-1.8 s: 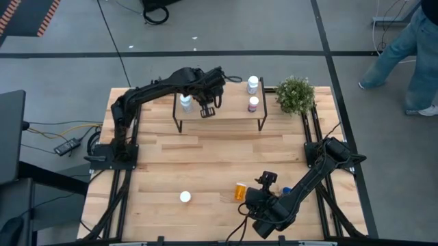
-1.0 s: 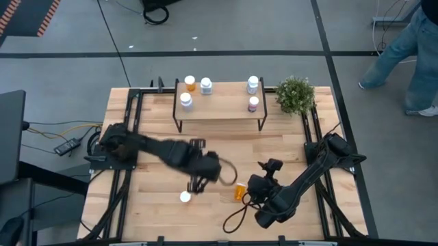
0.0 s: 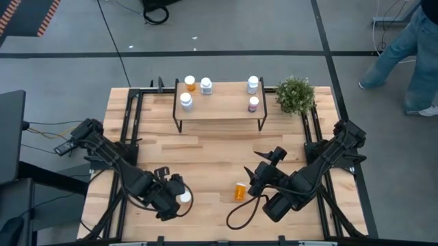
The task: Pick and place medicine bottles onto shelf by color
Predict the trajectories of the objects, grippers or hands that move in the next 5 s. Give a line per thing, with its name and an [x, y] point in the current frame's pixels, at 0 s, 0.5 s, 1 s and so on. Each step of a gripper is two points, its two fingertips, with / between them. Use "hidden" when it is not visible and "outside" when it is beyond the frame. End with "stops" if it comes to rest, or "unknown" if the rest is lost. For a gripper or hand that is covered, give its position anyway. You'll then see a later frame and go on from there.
robot's left gripper: [175, 193]/[175, 197] [184, 185]/[187, 201] [185, 186]/[188, 202] [186, 186]/[188, 203] [186, 188]/[188, 203] [186, 190]/[187, 201] [188, 187]/[189, 199] [198, 166]/[198, 177] [206, 129]/[206, 140] [203, 109]/[203, 120] [208, 100]/[207, 111]

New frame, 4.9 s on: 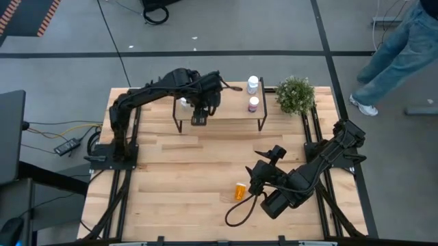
robot's left gripper: [207, 104]/[206, 114] [204, 96]/[204, 106] [205, 100]/[206, 109] [206, 99]/[206, 109] [206, 99]/[206, 109] [205, 98]/[206, 110] [207, 95]/[208, 107] [209, 93]/[210, 105] [210, 93]/[210, 106] [216, 120]/[216, 132] [217, 126]/[217, 136]

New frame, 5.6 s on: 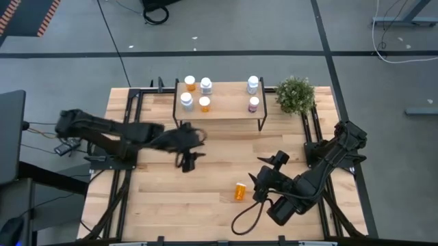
jar with blue lid: hidden hidden [287, 195] hidden hidden hidden hidden hidden hidden [233, 110] [234, 107]
robot's left gripper: [205, 143]/[206, 153] [206, 147]/[207, 156] [206, 152]/[206, 161] [205, 158]/[205, 168] stops
robot's right gripper: [249, 173]/[258, 158] [269, 196]/[277, 182] [289, 204]/[302, 192] [288, 203]/[300, 192] [286, 203]/[297, 192] [285, 201]/[294, 192] [283, 197]/[290, 191] [256, 172]/[261, 164] [240, 131]/[245, 123] [233, 118]/[237, 109] [232, 111]/[235, 102]

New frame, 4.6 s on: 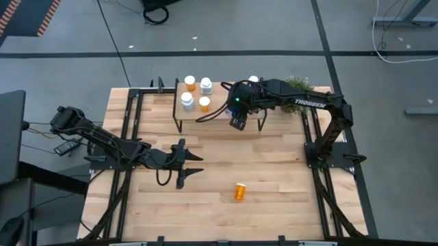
jar with blue lid: [233, 110] [234, 107] [235, 104] [235, 104] [234, 104] [234, 104] hidden hidden hidden [233, 99] [233, 94]
robot's right gripper: [233, 114]/[237, 105] [233, 110]/[235, 101] [234, 106]/[236, 98] [234, 107]/[236, 97] [233, 107]/[236, 97] [230, 104]/[233, 90] [229, 109]/[233, 97] [236, 117]/[238, 112] [235, 109]/[236, 106] [234, 102]/[235, 100] [233, 97]/[234, 95]

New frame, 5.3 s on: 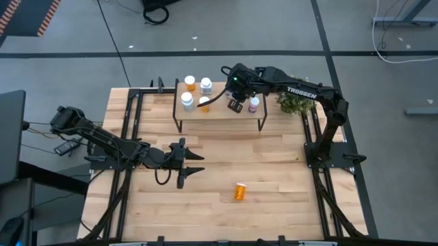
robot's left gripper: [205, 159]/[205, 168] [204, 159]/[204, 168] [204, 159]/[204, 168] [204, 159]/[204, 168] [204, 159]/[204, 168] [204, 159]/[204, 168] [204, 159]/[205, 168] [204, 159]/[205, 168] [205, 172]/[202, 182] [207, 185]/[204, 195] [221, 192]/[218, 202]
robot's right gripper: [233, 95]/[234, 93] [238, 98]/[239, 96] [240, 90]/[241, 88] [235, 97]/[236, 95] [229, 94]/[230, 93] [229, 93]/[230, 91] [225, 110]/[226, 108] [232, 151]/[234, 146] [240, 184]/[245, 169] [245, 196]/[250, 182] [247, 192]/[253, 179]

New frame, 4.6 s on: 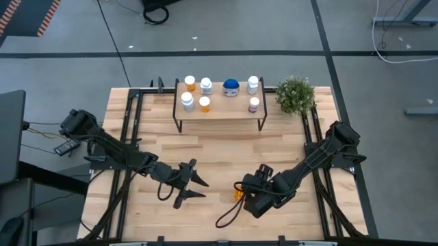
orange pill bottle with white cap: [240, 191] [240, 191] [240, 191] [240, 191] [240, 191] [239, 191] [238, 190] [236, 188] [233, 187] [231, 185] [237, 183]
robot's left gripper: [208, 186]/[205, 196] [224, 194]/[221, 204] [234, 192]/[235, 200] [233, 175]/[237, 184] [237, 178]/[247, 188] [239, 180]/[249, 189] [233, 183]/[243, 192] [235, 179]/[245, 188] [231, 179]/[240, 188] [233, 179]/[240, 186] [241, 178]/[247, 186]
robot's right gripper: [245, 194]/[250, 181] [246, 191]/[252, 179] [260, 209]/[266, 197] [265, 215]/[270, 202] [268, 219]/[270, 204] [276, 228]/[278, 213] stops

